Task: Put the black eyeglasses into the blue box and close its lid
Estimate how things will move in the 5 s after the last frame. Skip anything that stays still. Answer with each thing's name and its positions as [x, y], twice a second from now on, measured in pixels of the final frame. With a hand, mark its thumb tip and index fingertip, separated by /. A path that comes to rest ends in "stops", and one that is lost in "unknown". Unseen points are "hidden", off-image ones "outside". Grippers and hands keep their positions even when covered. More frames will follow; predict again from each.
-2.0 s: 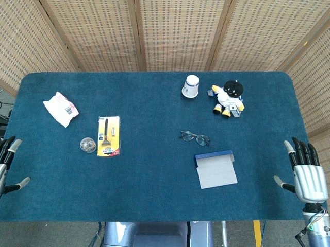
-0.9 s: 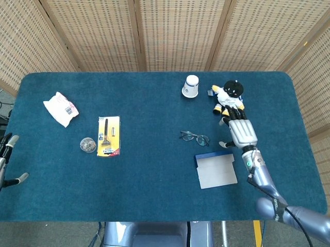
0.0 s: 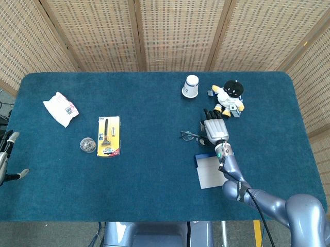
black eyeglasses: [195, 138] [195, 138] [195, 137] [195, 132] [194, 134] [196, 139] [205, 155] [225, 178] [215, 175] [213, 170] [213, 167]
left robot hand: [28, 170]/[19, 133] [27, 170]/[17, 132] [26, 169]/[16, 132] [26, 169]/[15, 132] [27, 170]/[17, 133] [27, 172]/[17, 134] [28, 174]/[18, 136] stops
right robot hand: [200, 140]/[202, 130] [198, 139]/[200, 132] [197, 138]/[199, 133] [197, 136]/[198, 132] [194, 137]/[196, 133] [197, 141]/[198, 137] [208, 157]/[209, 152] [228, 183]/[231, 177] [224, 183]/[222, 174] [221, 176]/[219, 167] [222, 172]/[218, 162]

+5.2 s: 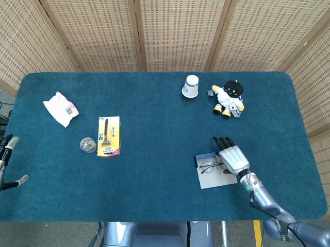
black eyeglasses: [214, 166] [214, 164] [215, 164] [215, 164] [215, 164] [215, 164] [215, 164] [214, 161] [212, 154] stops
blue box with folding lid: [216, 169] [216, 169] [216, 169] [216, 169] [216, 169] [216, 169] [216, 169] [215, 166] [213, 158] stops
right robot hand: [223, 171]/[219, 161] [223, 168]/[219, 159] [223, 170]/[217, 156] [227, 172]/[216, 150] [222, 182]/[213, 162] [219, 188]/[211, 173] [219, 187]/[212, 173] [218, 183]/[212, 169] [217, 173]/[213, 161] [218, 169]/[214, 158] [219, 169]/[216, 160]

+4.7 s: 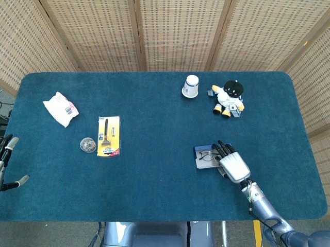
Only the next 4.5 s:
black eyeglasses: [213, 155] [214, 156] [214, 165] [214, 163] hidden hidden hidden hidden hidden hidden
blue box with folding lid: [213, 156] [213, 157] [213, 164] [213, 163] [213, 162] [213, 162] [213, 162] [214, 162] [215, 164] [216, 165]
right robot hand: [218, 168]/[216, 158] [219, 169]/[216, 161] [222, 173]/[217, 165] [221, 168]/[215, 158] [220, 163]/[210, 148] [222, 166]/[207, 140] [223, 175]/[208, 149] [218, 173]/[207, 152] [222, 174]/[210, 147] [224, 175]/[212, 144]

